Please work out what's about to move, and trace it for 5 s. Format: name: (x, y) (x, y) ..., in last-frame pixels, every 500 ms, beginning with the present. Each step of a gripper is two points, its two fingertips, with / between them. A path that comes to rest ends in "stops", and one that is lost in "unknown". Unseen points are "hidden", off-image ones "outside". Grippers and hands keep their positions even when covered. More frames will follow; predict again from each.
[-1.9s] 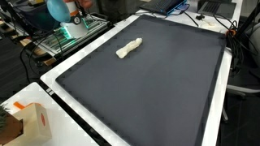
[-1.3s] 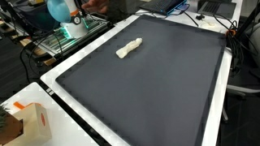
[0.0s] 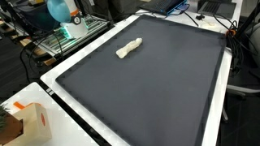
blue scoop: (58, 6) (59, 7) (79, 17) (115, 35) (128, 31) (129, 28) (131, 25) (132, 24) (133, 24) (136, 25) (137, 29)
gripper: outside outside (67, 9)/(79, 3) (110, 31)/(114, 21) (125, 30)/(126, 20) (124, 28)/(125, 18) (125, 28)/(126, 18) (125, 28)/(128, 18) (124, 27)/(128, 18) (126, 25)/(132, 16) (130, 26)/(139, 19)

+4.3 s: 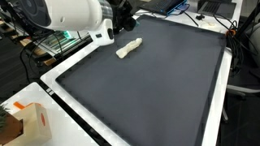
blue scoop: (134, 24) (138, 26) (136, 32) (129, 38) (118, 41) (110, 44) (107, 48) (108, 51) (109, 53) (112, 53) (116, 51)
gripper: (125, 25)/(130, 16) (128, 26)/(136, 18) (129, 28)/(139, 22) (124, 30)/(134, 28) (116, 32)/(127, 32) (109, 34)/(119, 36) (108, 39)/(117, 41) (110, 42)/(118, 45) (113, 44)/(120, 47) (116, 45)/(122, 47) (120, 43)/(125, 46)

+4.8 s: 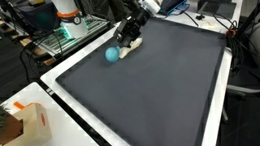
blue scoop: (114, 52) (118, 50) (122, 47) (127, 42) (134, 34) (138, 24) (139, 18) (138, 17) (136, 20) (130, 26) (125, 32)
gripper: (119, 44)/(124, 46) (123, 42)/(127, 44) (126, 38)/(131, 40) (130, 32)/(134, 34) (136, 24)/(140, 23) (136, 14)/(141, 10) (134, 9)/(140, 4) (134, 9)/(139, 3) (134, 11)/(139, 5) (129, 20)/(131, 11) (119, 32)/(120, 22)

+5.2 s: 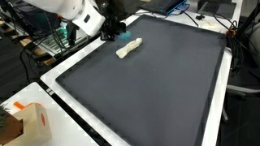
blue scoop: (122, 34) (119, 39) (119, 43) (120, 47) (122, 50) (123, 51) stops
gripper: (118, 35)/(118, 25) (113, 42)/(113, 32) (112, 47)/(112, 37) (114, 52)/(114, 43) (116, 56)/(118, 47) (117, 58)/(119, 49) stops

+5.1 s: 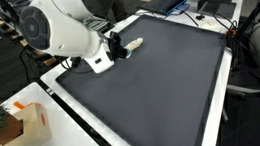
blue scoop: (123, 52) (123, 50) (122, 47) (123, 39) (124, 29) (123, 25) (122, 23) (115, 24) (106, 24) (108, 28) (113, 35)
gripper: (117, 57)/(120, 48) (119, 52)/(122, 43) (119, 45)/(123, 38) (121, 32)/(125, 27) (121, 20)/(127, 16) (119, 14)/(125, 10) (119, 13)/(125, 10) (113, 13)/(120, 12) (107, 11)/(115, 15) (111, 16)/(119, 22) (117, 23)/(124, 29)

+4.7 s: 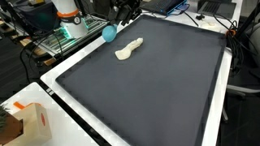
blue scoop: (111, 31) (115, 38) (116, 43) (116, 47) (121, 47) (125, 46) (131, 42) (144, 28) (151, 16) (152, 11) (147, 12)
gripper: (115, 19)/(122, 25) (119, 26)/(126, 32) (121, 33)/(127, 39) (121, 37)/(127, 43) (122, 38)/(126, 43) (127, 37)/(130, 42) (136, 31)/(139, 34) (147, 16)/(148, 18) (152, 3)/(154, 2) (150, 2)/outside (143, 8)/(146, 1)

